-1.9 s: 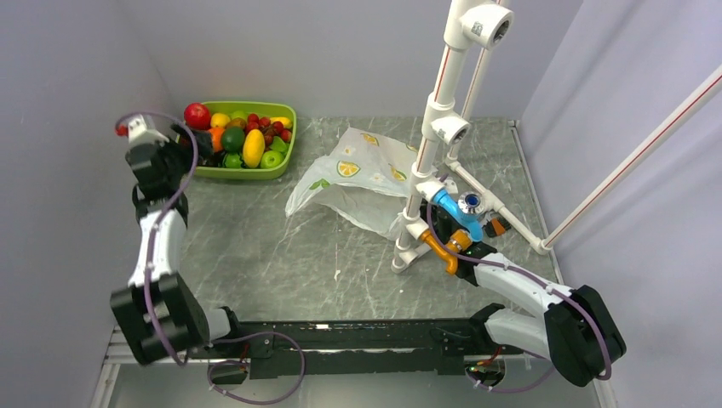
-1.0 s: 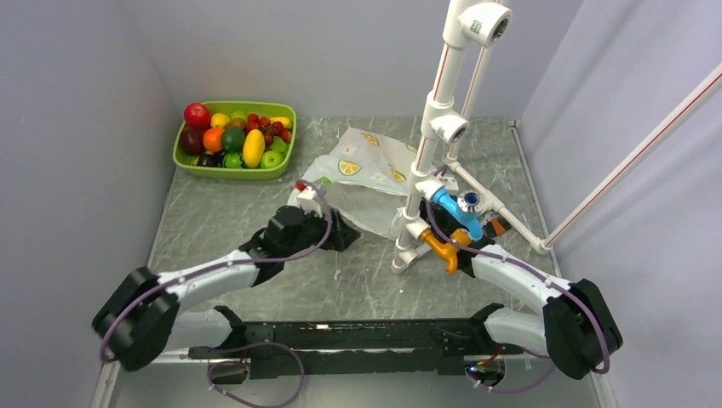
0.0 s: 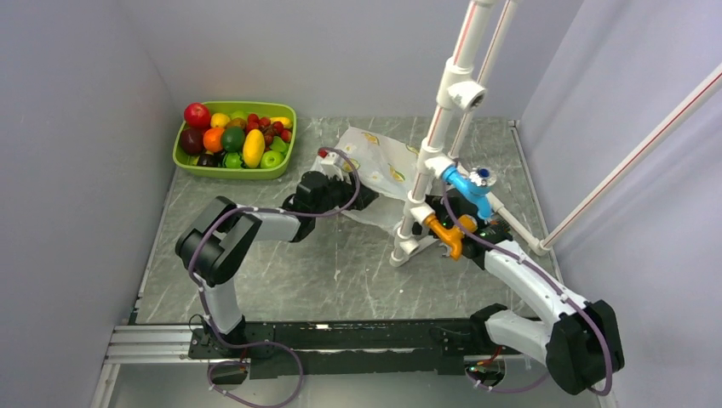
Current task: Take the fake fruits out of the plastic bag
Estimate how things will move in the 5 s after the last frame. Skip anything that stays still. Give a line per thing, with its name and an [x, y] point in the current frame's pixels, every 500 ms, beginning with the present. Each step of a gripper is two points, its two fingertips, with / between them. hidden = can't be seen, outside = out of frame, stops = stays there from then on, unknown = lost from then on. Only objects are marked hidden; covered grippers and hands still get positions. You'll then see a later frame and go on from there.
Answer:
white pipe stand with blue and orange taps: [449, 147] [435, 150] [424, 157] [423, 151] stops
robot's left gripper: [364, 191]/[378, 194] [371, 188]/[384, 190] [370, 192]/[384, 194] [372, 183]/[386, 186] [379, 171]/[393, 174] [371, 198]/[385, 201] [370, 209]/[382, 211] [373, 193]/[385, 192] [376, 190]/[387, 190] [375, 199]/[386, 200] [376, 188]/[386, 186]
robot's right gripper: [413, 221]/[443, 224] [397, 220]/[423, 221] [405, 205]/[431, 213] [405, 189]/[430, 195] [397, 185]/[420, 187] [405, 177]/[406, 177] [396, 188]/[418, 192] [421, 232]/[426, 233] [413, 216]/[434, 220] [403, 189]/[426, 192] [408, 182]/[409, 182]

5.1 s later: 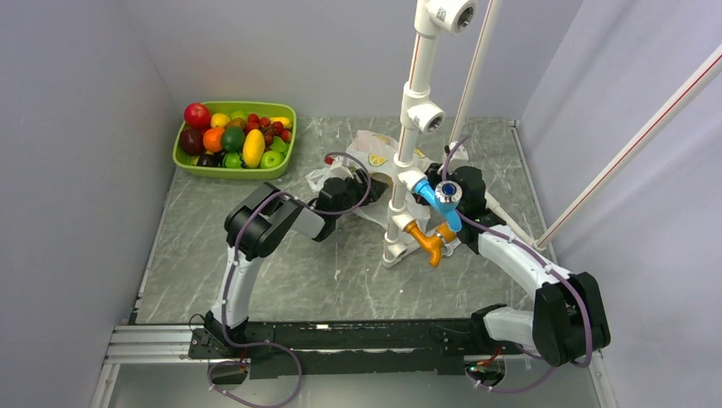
white lemon-print plastic bag: [377, 180] [373, 178] [359, 174] [351, 191] [352, 190] [359, 188] [357, 191] [351, 194] [344, 203] [345, 205] [354, 197]
pale yellow fake pear: hidden hidden hidden hidden hidden hidden hidden [357, 220] hidden hidden [341, 241]
robot's left gripper: [376, 187]/[387, 185] [374, 181]/[385, 177] [337, 187]/[349, 183] [353, 202]/[366, 199] [368, 193]/[383, 190] [377, 192]/[397, 189] [372, 196]/[389, 194] [357, 208]/[375, 208] [341, 223]/[360, 225] [346, 229]/[365, 228] [333, 233]/[352, 233]
robot's right gripper: [407, 182]/[408, 182] [395, 184]/[396, 184] [364, 180]/[364, 180] [389, 189]/[404, 189] [386, 202]/[406, 203] [384, 201]/[405, 201] [387, 196]/[410, 196] [380, 200]/[401, 199] [377, 201]/[401, 198] [384, 219]/[394, 223] [388, 199]/[399, 206]

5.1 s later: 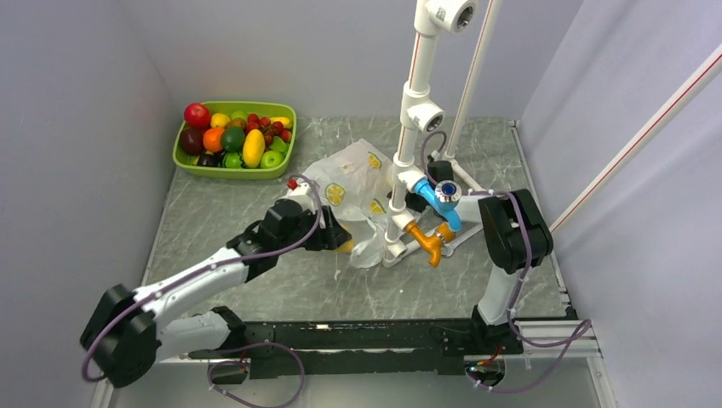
pale yellow fake pear: [341, 241] [312, 231] [296, 241] [252, 175] [207, 153] [198, 151] [193, 153] [188, 152] stops
robot's left gripper: [330, 235]/[349, 235] [296, 225]/[318, 228] [277, 232]/[301, 232] [233, 176]/[255, 166] [190, 158]/[202, 141] [188, 153]/[202, 139] [179, 158]/[200, 141] [158, 149]/[183, 130] [293, 216]/[313, 212] [334, 242]/[346, 240] [380, 202]/[380, 202]
robot's right gripper: [389, 195]/[401, 202] [392, 179]/[416, 186] [376, 190]/[397, 193] [376, 204]/[397, 207] [376, 206]/[396, 209] [376, 205]/[395, 208] [376, 205]/[395, 208] [376, 205]/[394, 207] [376, 206]/[396, 208] [376, 206]/[395, 208] [391, 195]/[415, 202]

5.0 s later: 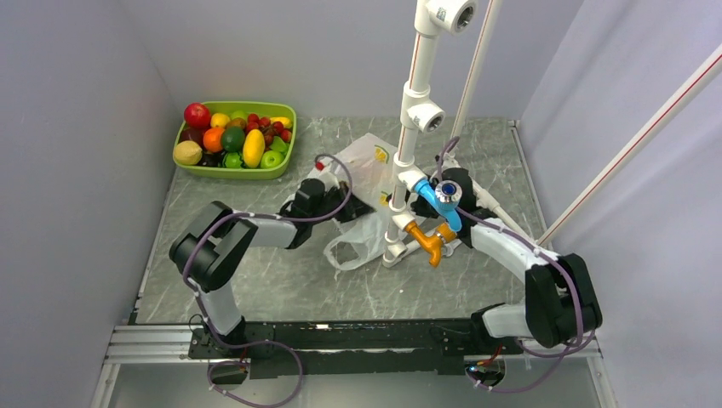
white lemon-print plastic bag: [363, 200] [375, 191] [378, 189] [381, 186] [376, 182] [369, 181] [365, 180] [361, 180] [363, 180] [361, 185] [359, 189]
robot's left gripper: [373, 209]/[373, 209] [406, 195]/[406, 195] [414, 198]/[414, 198] [402, 197]/[407, 198] [352, 209]/[365, 215] [346, 220]/[352, 221] [334, 228]/[347, 235] [321, 230]/[332, 234] [343, 210]/[351, 213] [356, 216]/[363, 218] [363, 214]/[373, 217]
robot's right gripper: [388, 198]/[411, 204] [406, 196]/[431, 202] [404, 214]/[422, 217] [406, 207]/[407, 207] [401, 204]/[402, 204] [396, 202]/[396, 202] [399, 198]/[399, 198] [399, 200]/[399, 200] [396, 203]/[397, 203] [400, 221]/[400, 221] [394, 215]/[415, 212]

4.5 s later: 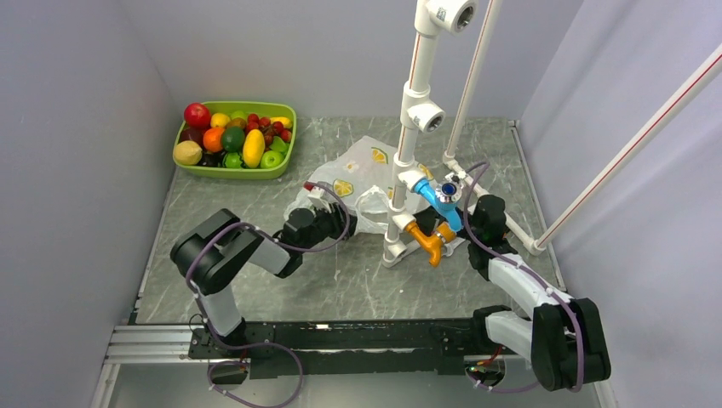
white lemon-print plastic bag: [361, 186] [359, 189] [366, 186] [370, 185] [376, 186] [373, 185] [368, 183] [367, 188] stops
robot's left gripper: [357, 218]/[364, 219] [363, 213]/[373, 216] [360, 193]/[371, 195] [363, 190]/[374, 192] [363, 189]/[374, 191] [363, 185]/[375, 188] [351, 219]/[363, 225] [344, 211]/[354, 214] [328, 220]/[342, 227] [324, 230]/[333, 234] [352, 201]/[357, 203]
robot's right gripper: [401, 220]/[401, 220] [395, 215]/[418, 212] [390, 184]/[415, 178] [376, 179]/[393, 171] [383, 194]/[395, 189] [385, 189]/[387, 188] [378, 176]/[379, 176] [375, 184]/[375, 184] stops

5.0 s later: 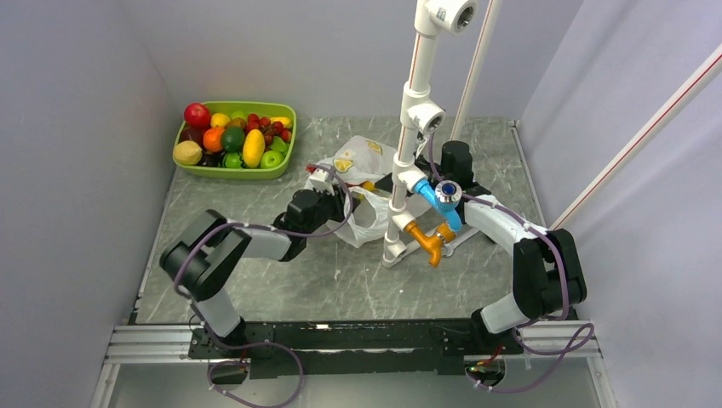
white lemon-print plastic bag: [365, 189] [354, 190] [346, 198] [343, 201] [348, 198] [356, 198] [363, 200] stops
yellow fake banana: [368, 187] [361, 196] [357, 205] [354, 207] [351, 207] hidden hidden [356, 223] stops
robot's left gripper: [354, 198]/[360, 200] [351, 206]/[358, 206] [338, 220]/[352, 221] [337, 207]/[356, 208] [337, 196]/[358, 199] [347, 206]/[352, 207] [345, 206]/[345, 206] [339, 232]/[339, 232] [335, 232]/[345, 235] [338, 231]/[351, 235] [345, 235]/[350, 237]
robot's right gripper: [375, 184]/[376, 184] [371, 185]/[371, 185] [360, 200]/[360, 200] [361, 204]/[361, 204] [362, 209]/[362, 209] [372, 226]/[373, 226] [396, 242]/[397, 242] [399, 234]/[399, 234] stops

